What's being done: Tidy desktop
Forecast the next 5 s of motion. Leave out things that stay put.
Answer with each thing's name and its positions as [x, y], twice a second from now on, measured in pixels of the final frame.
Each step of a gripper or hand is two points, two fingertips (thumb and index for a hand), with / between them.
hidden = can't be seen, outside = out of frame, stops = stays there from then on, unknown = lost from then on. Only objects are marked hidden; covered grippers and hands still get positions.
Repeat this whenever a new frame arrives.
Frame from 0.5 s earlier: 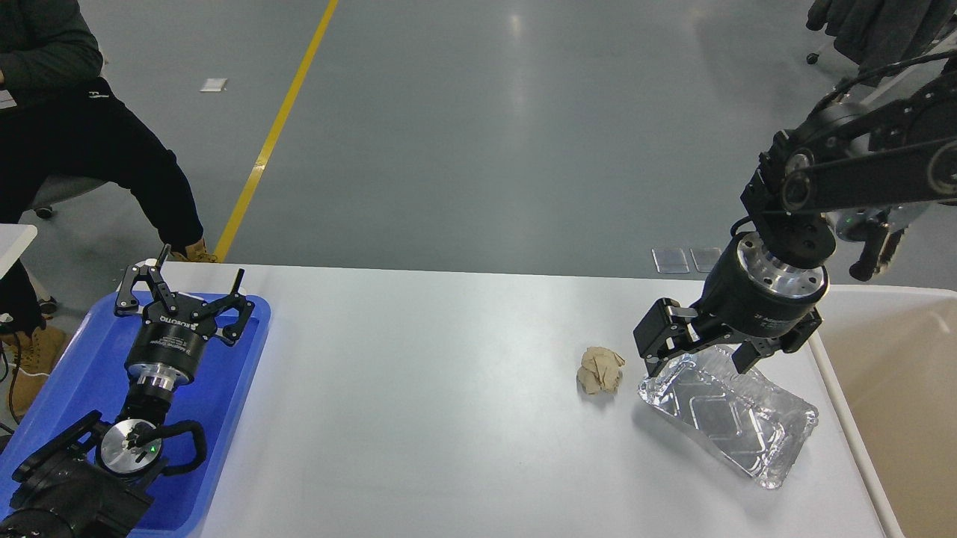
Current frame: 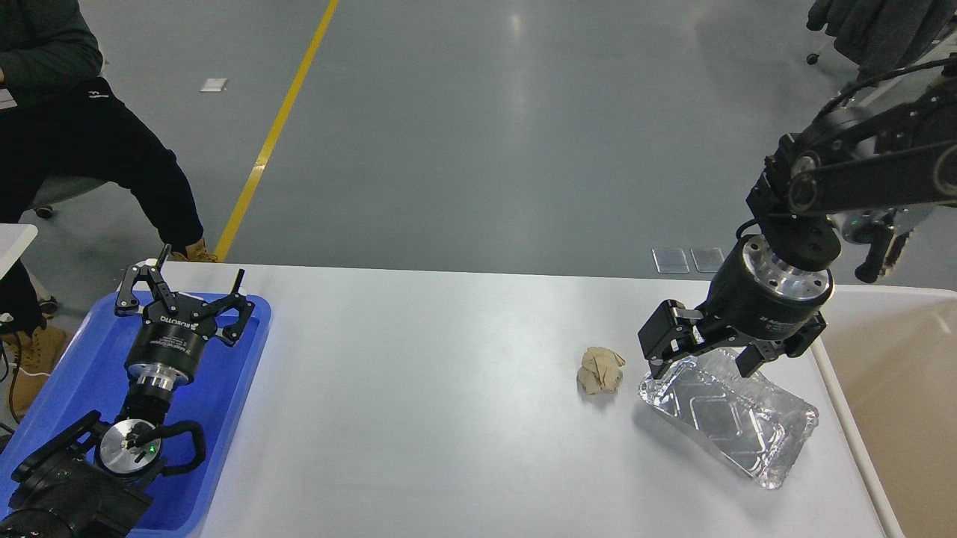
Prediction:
silver foil tray: [728, 408] [728, 408] [728, 408] [728, 408] [728, 408] [728, 408] [728, 409] [727, 415] [725, 417] [777, 351] [825, 292]
hand on the right: outside outside outside outside outside outside outside outside [2, 164]/[6, 175] [24, 188]/[33, 200] [36, 211]/[48, 224]
robot's right gripper: [646, 367]/[724, 367] [735, 371]/[809, 385] [792, 374]/[862, 395] [802, 406]/[871, 427] [774, 417]/[839, 436] [767, 426]/[827, 444] [787, 444]/[801, 448] [785, 445]/[785, 445] [784, 433]/[784, 433] [827, 377]/[827, 377] [895, 293]/[895, 293]

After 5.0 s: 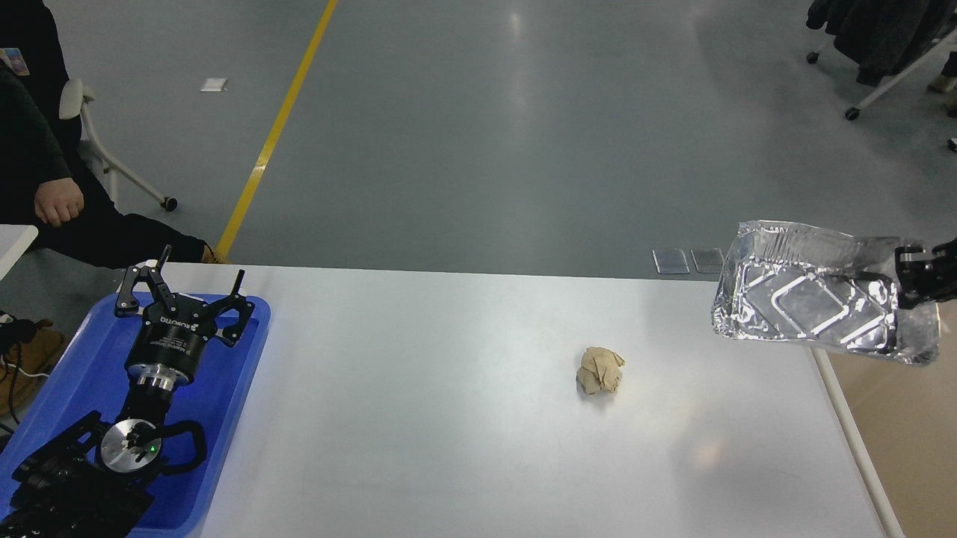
silver foil tray: [825, 291] [868, 275] [910, 259] [942, 264] hidden hidden hidden hidden hidden hidden hidden
hand on the right: [36, 211]/[48, 224] [65, 193]/[78, 208] [94, 175]/[108, 191] [131, 148]/[153, 171] [142, 155]/[160, 172] [153, 162]/[167, 173] [156, 172]/[169, 181] [154, 178]/[166, 187] [155, 170]/[167, 178] [157, 163]/[169, 169] [171, 137]/[186, 151]
robot's right gripper: [895, 293]/[895, 293] outside outside outside outside outside [942, 388]/outside [924, 268]/[952, 324] [872, 240]/[920, 287] [784, 247]/[846, 274] [657, 258]/[727, 259]

